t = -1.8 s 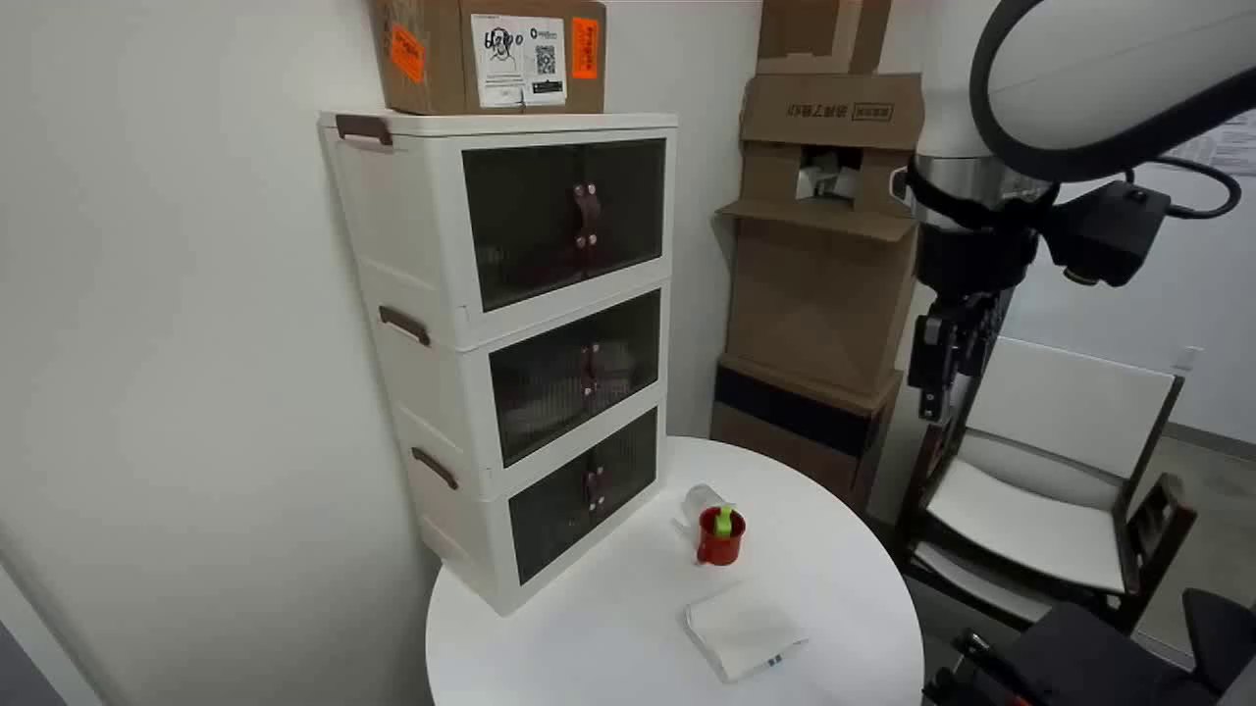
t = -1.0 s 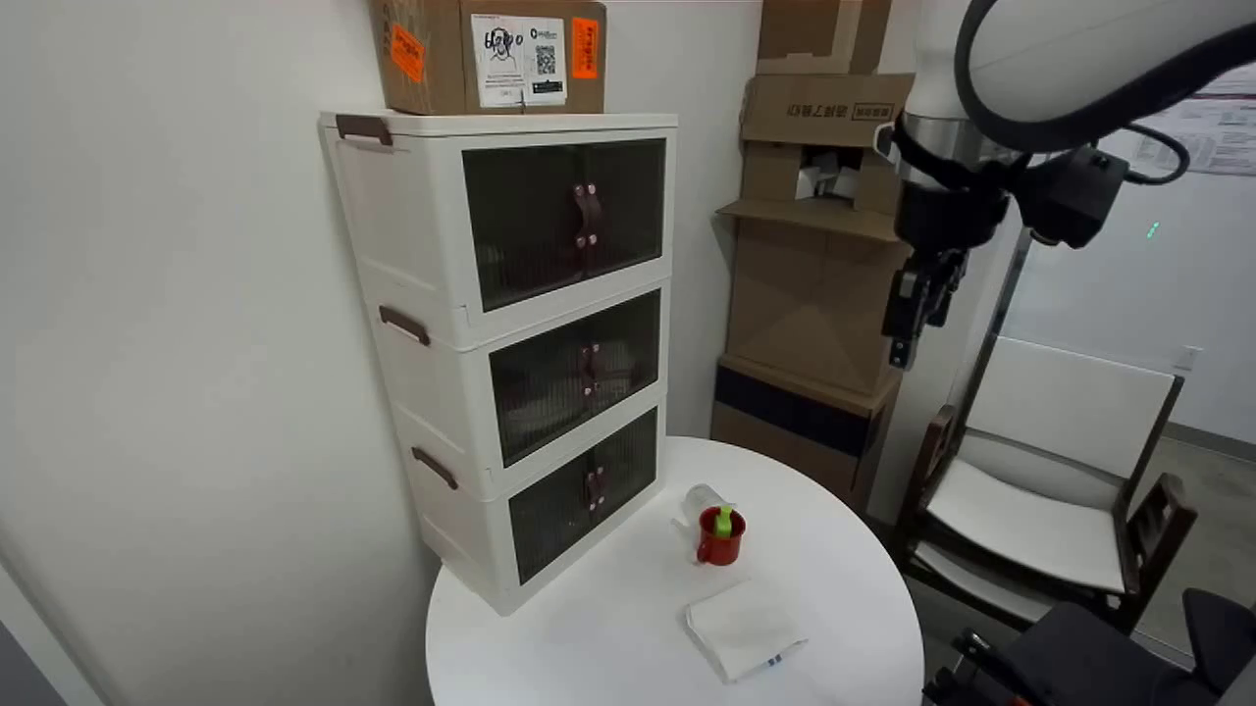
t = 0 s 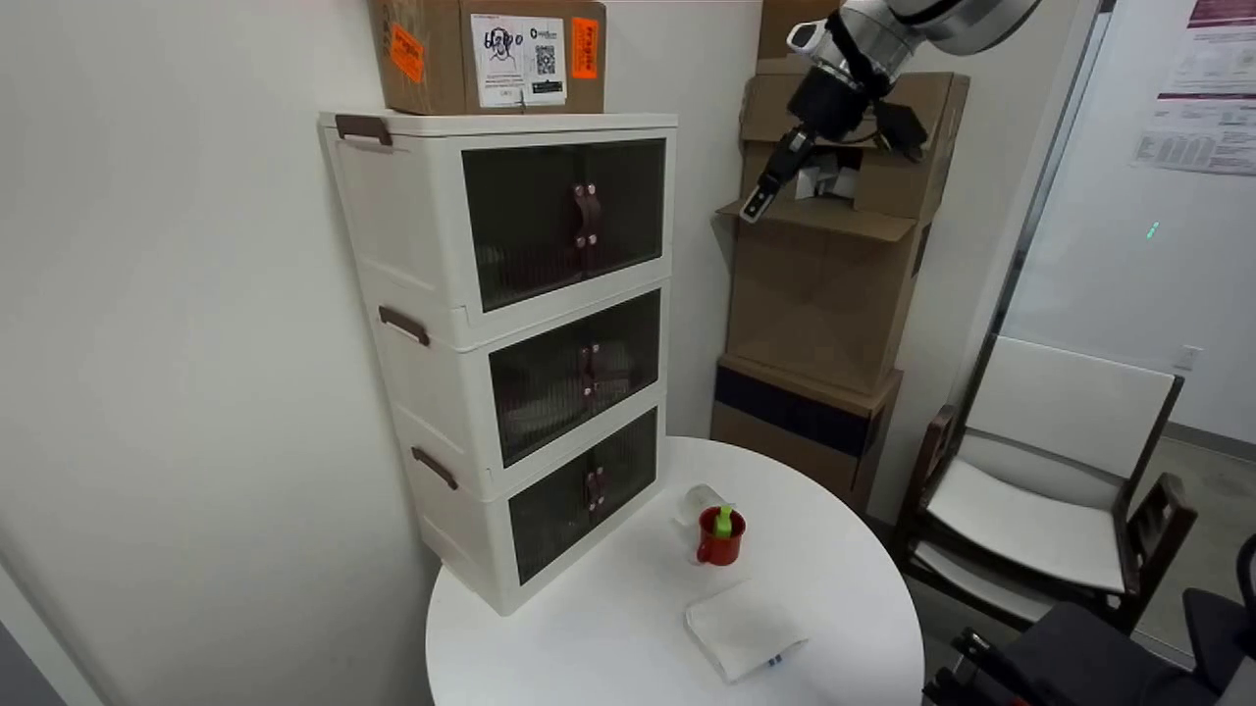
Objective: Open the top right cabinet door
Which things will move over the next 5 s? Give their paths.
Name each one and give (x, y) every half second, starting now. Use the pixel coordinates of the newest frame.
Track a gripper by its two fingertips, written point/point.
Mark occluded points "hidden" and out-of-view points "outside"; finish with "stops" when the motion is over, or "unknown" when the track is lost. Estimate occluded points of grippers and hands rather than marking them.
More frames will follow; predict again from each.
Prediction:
gripper: (757, 213)/(749, 222) (736, 215)/(731, 220) (694, 193)/(705, 193) (666, 214)/(691, 213) (648, 212)/(669, 212) (627, 228)/(647, 231) (620, 225)/(635, 229) (600, 228)/(615, 230) (598, 229)/(612, 231) (594, 231)/(600, 233) (598, 231)/(599, 232)

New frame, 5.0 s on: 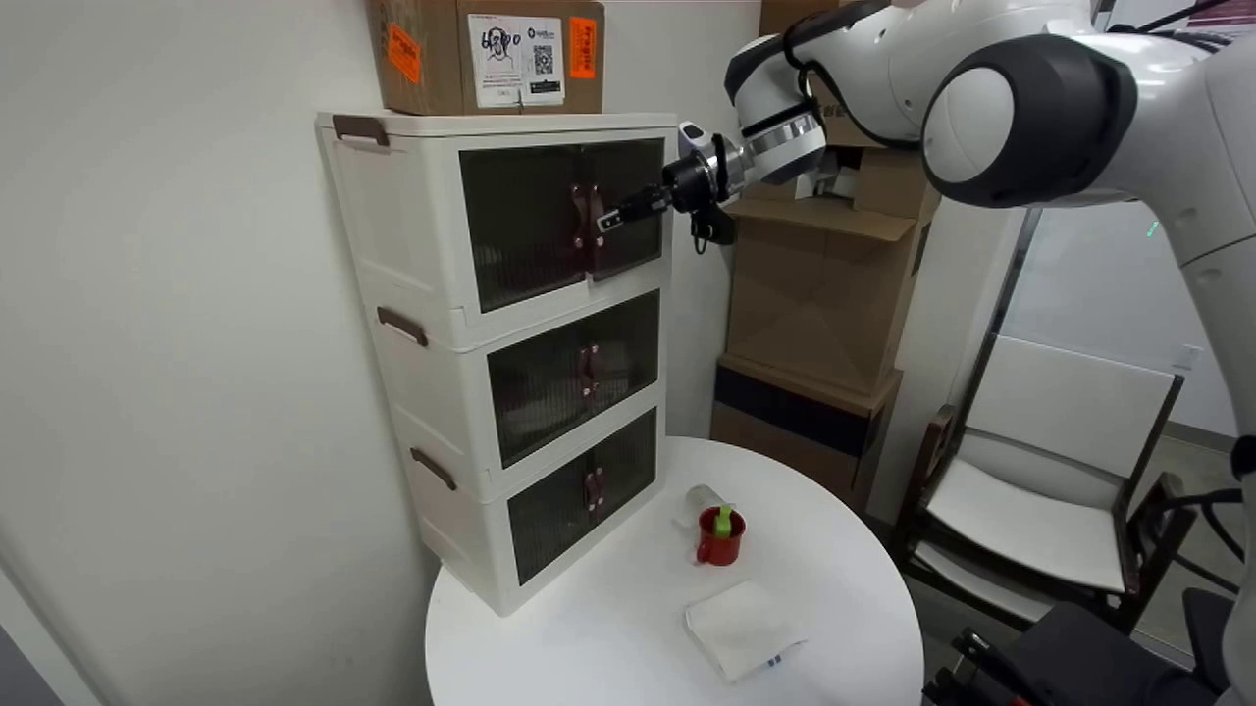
gripper: (598, 231)/(599, 232) (611, 232)/(612, 232) (641, 232)/(643, 232) (676, 192)/(685, 193) (688, 141)/(687, 130) (657, 59)/(671, 8) (653, 42)/outside (618, 54)/(590, 22) (629, 52)/(583, 46) (695, 18)/(644, 17) (694, 42)/(636, 21)

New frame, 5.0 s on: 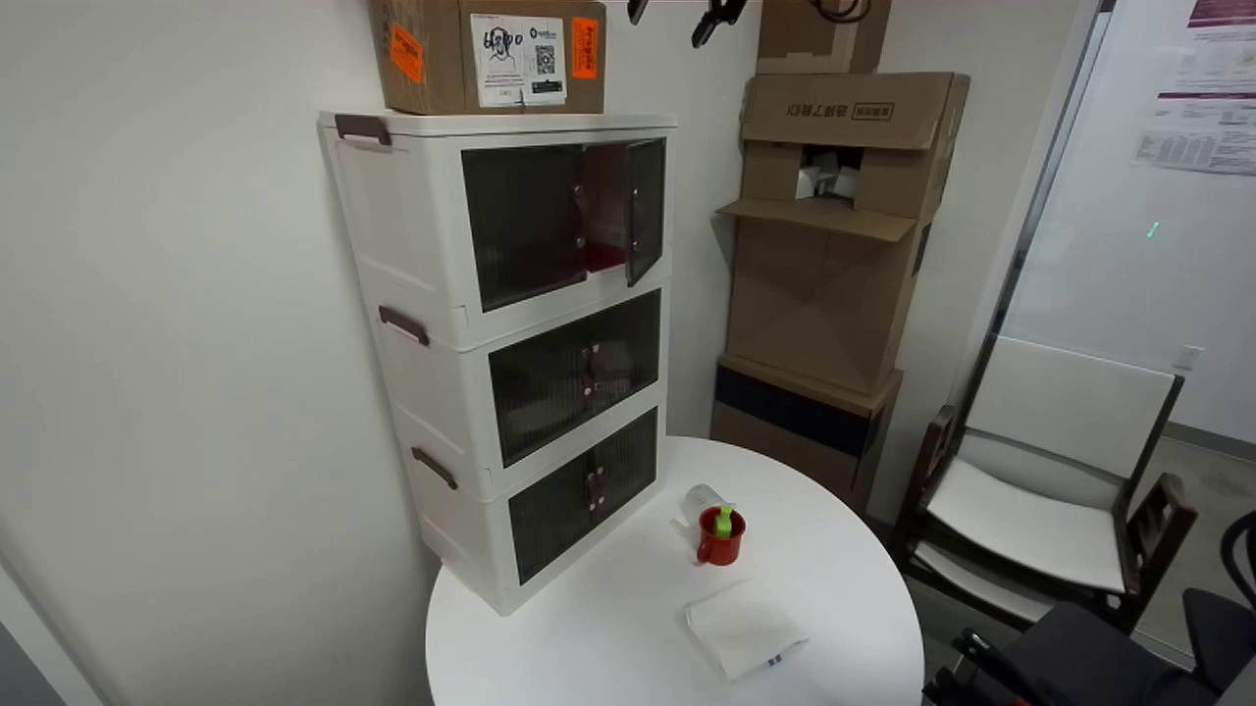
tinted ribbed cabinet door: (646, 208) (646, 208) (646, 208) (651, 209) (667, 212) (676, 210) (686, 209) (693, 207) (698, 206) (703, 204) (709, 204)
gripper: (694, 42)/(636, 21) (684, 118)/(629, 94) (678, 147)/(625, 121) (690, 187)/(637, 164) (721, 183)/(668, 161) (811, 144)/(755, 122) (812, 124)/(758, 96) (718, 64)/(661, 25) (690, 146)/(637, 126) (703, 185)/(654, 176) (739, 189)/(693, 185)

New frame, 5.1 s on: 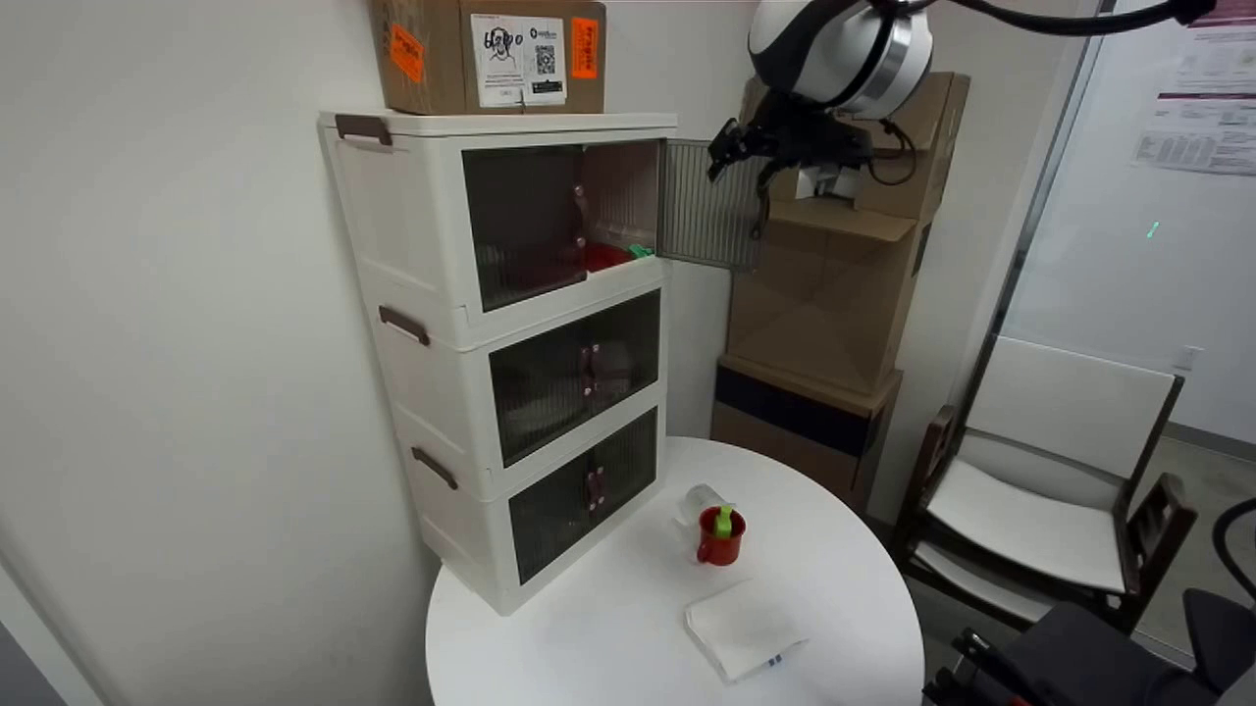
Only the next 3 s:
gripper: (760, 181)/(715, 180) (787, 170)/(742, 173) (739, 132)/(693, 134) (739, 50)/(687, 55) (604, 130)/(547, 114) (641, 255)/(595, 234) (714, 328)/(672, 322)

